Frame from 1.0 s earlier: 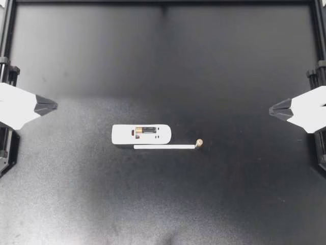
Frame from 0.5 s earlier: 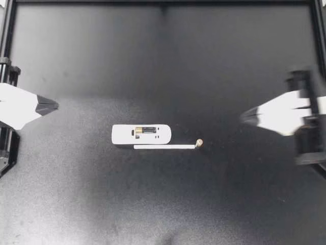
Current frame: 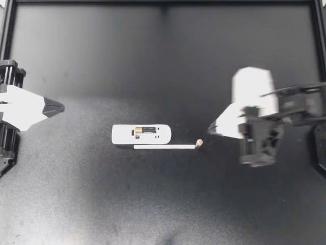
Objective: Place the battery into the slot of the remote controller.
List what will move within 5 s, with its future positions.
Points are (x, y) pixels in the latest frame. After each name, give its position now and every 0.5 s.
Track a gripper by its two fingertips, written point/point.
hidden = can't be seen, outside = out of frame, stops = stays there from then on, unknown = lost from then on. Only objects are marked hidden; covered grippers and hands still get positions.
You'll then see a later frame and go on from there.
black and copper battery: (199, 144) (199, 144) (199, 144) (199, 144) (193, 143) (179, 139) (166, 134) (156, 133) (152, 134) (150, 135) (148, 136)
robot's left gripper: (51, 105)/(51, 105) (53, 107)/(53, 107) (54, 109)/(54, 109) (54, 109)/(54, 109) (54, 109)/(54, 109) (89, 118)/(89, 118) (110, 126)/(110, 126) (116, 131)/(116, 131) stops
robot's right gripper: (216, 129)/(216, 129) (203, 143)/(203, 128) (201, 150)/(202, 128) (202, 152)/(203, 133) (202, 147)/(203, 139) (190, 141)/(190, 135) (173, 132)/(173, 126) (165, 133)/(166, 127) (161, 135)/(161, 129) (158, 137)/(159, 131) (158, 137)/(158, 132)

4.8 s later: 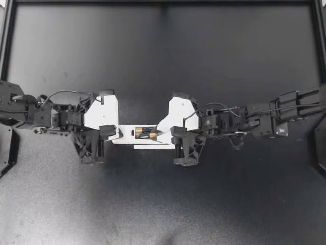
robot's left gripper: (116, 131)/(116, 131) (116, 130)/(116, 130) (116, 130)/(116, 130) (117, 130)/(117, 130) (118, 130)/(118, 130) (117, 130)/(117, 130) (117, 130)/(117, 130) (143, 126)/(143, 126) (148, 132)/(148, 132) (146, 125)/(146, 125) (138, 111)/(138, 111)
robot's right gripper: (158, 137)/(158, 131) (157, 144)/(158, 126) (157, 132)/(166, 123) (167, 133)/(168, 133) (162, 133)/(164, 133) (160, 134)/(161, 134) (157, 133)/(159, 133) (188, 113)/(189, 112) (193, 114)/(194, 113) (183, 116)/(184, 114) (181, 111)/(181, 109)

